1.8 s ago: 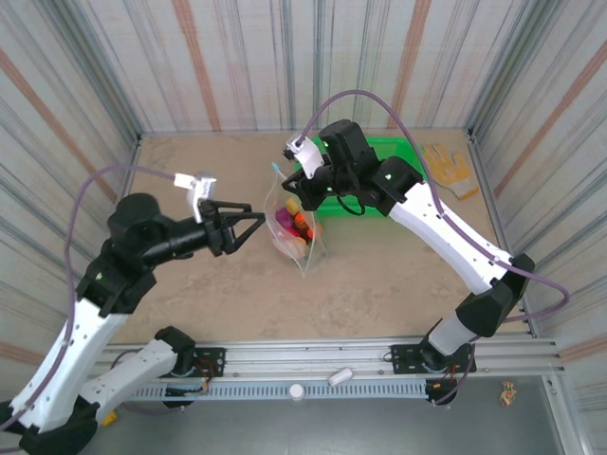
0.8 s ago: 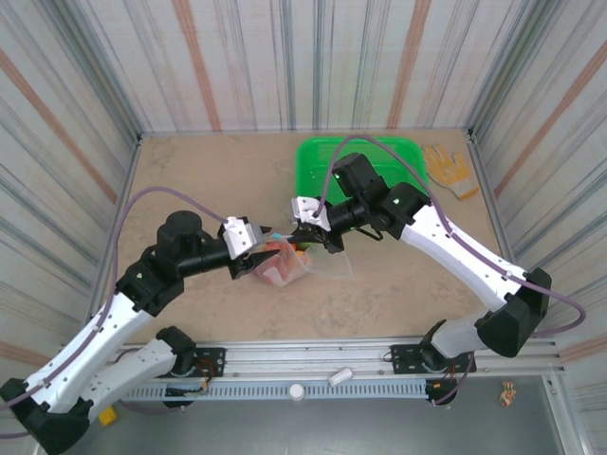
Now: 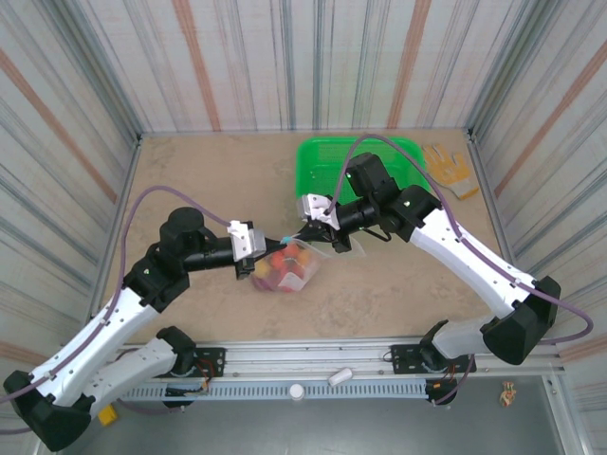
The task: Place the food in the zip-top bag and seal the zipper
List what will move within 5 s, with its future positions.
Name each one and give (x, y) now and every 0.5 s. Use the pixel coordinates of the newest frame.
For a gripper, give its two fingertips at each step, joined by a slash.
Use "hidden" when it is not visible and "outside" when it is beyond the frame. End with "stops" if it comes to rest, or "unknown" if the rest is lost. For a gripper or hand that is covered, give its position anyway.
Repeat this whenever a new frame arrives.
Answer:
robot's left gripper: (285, 245)/(285, 246) (286, 243)/(286, 244) (285, 243)/(285, 244) (279, 240)/(279, 240) (280, 242)/(280, 243) (280, 243)/(280, 244) (280, 244)/(280, 245) (281, 245)/(281, 245) (281, 245)/(281, 245) (268, 232)/(268, 233) (254, 226)/(255, 226)
robot's right gripper: (297, 240)/(297, 240) (297, 240)/(297, 240) (300, 239)/(300, 233) (295, 240)/(294, 231) (278, 240)/(278, 228) (279, 248)/(278, 235) (280, 249)/(279, 236) (281, 245)/(280, 238) (281, 244)/(281, 243) (279, 233)/(279, 231) (284, 225)/(284, 223)

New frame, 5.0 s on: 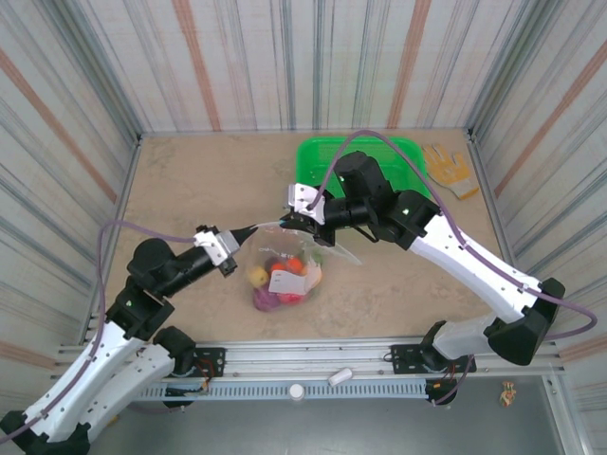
clear zip-top bag with food: (287, 264) (275, 254) (273, 245) (291, 243) (272, 245) (256, 246) stops
robot's left gripper: (254, 226)/(254, 226) (233, 220)/(234, 220) (221, 213)/(221, 213) (245, 229)/(245, 229) (231, 237)/(231, 237) (188, 268)/(202, 259) (167, 223)/(199, 216) (217, 191)/(249, 194) (168, 195)/(201, 186) (174, 216)/(208, 212) (176, 222)/(207, 219)
robot's right gripper: (284, 224)/(284, 223) (310, 218)/(311, 217) (339, 209)/(339, 208) (360, 197)/(361, 196) (318, 178)/(326, 168) (323, 175)/(345, 158) (353, 183)/(379, 170) (363, 205)/(399, 190) (410, 221)/(446, 223) (409, 228)/(441, 232) (402, 222)/(434, 225)

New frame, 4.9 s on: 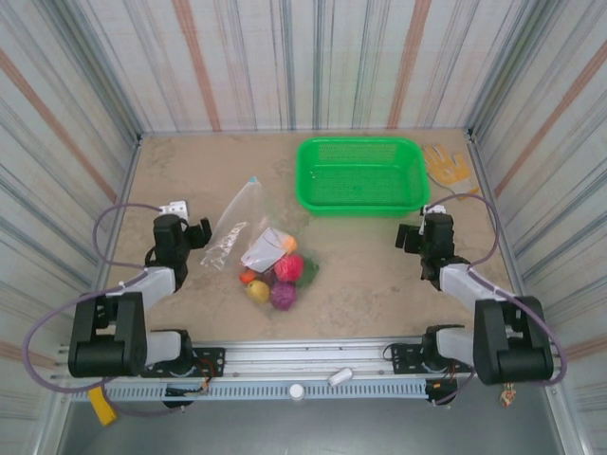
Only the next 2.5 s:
robot's left gripper: (174, 224)/(206, 220) (185, 212)/(216, 212) stops
robot's right gripper: (402, 227)/(435, 230) (401, 216)/(431, 218) (404, 207)/(435, 210) stops

